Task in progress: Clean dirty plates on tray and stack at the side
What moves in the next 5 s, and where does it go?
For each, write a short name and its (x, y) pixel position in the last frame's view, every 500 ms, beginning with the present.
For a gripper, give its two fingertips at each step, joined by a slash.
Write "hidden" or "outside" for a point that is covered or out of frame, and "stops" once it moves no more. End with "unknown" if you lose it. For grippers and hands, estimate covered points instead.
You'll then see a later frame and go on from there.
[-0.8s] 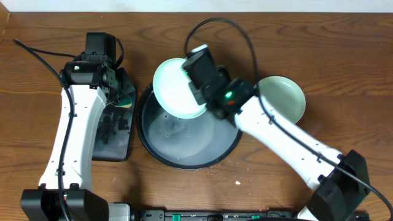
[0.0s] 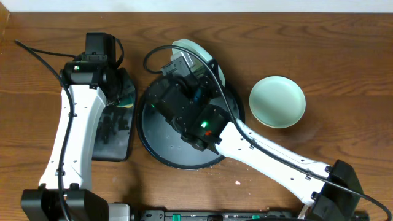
pale green plate: (198, 66) (190, 94) (231, 96) (271, 99) (278, 100) stops
green and yellow sponge: (122, 96) (122, 96) (122, 96) (122, 96) (117, 107) (114, 119) (112, 128) stops
robot's left gripper: (119, 92)/(121, 91) (119, 92)/(121, 91) (119, 92)/(121, 91) (119, 92)/(121, 91) (115, 102)/(117, 102) (108, 125)/(113, 123) (93, 116)/(115, 109) (84, 106)/(107, 97) stops
robot's right gripper: (214, 62)/(214, 62) (214, 79)/(214, 79) (280, 76)/(280, 76) (306, 96)/(308, 96) (284, 88)/(310, 92) (267, 78)/(296, 78) (262, 76)/(292, 75) (300, 48)/(341, 47) (313, 60)/(358, 58) (299, 60)/(340, 54) (283, 113)/(318, 106)

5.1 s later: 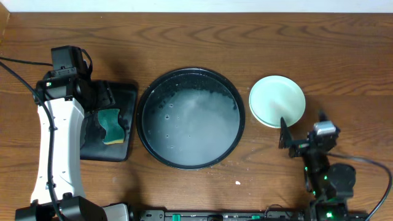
robot's left gripper: (83, 106)/(108, 97) (83, 106)/(108, 97) (83, 106)/(108, 97) (83, 106)/(108, 97) (83, 106)/(108, 97) (75, 94)/(101, 84) (91, 125)/(116, 118) (91, 131)/(116, 125) stops
robot's right gripper: (282, 118)/(317, 112) (279, 126)/(313, 120) stops

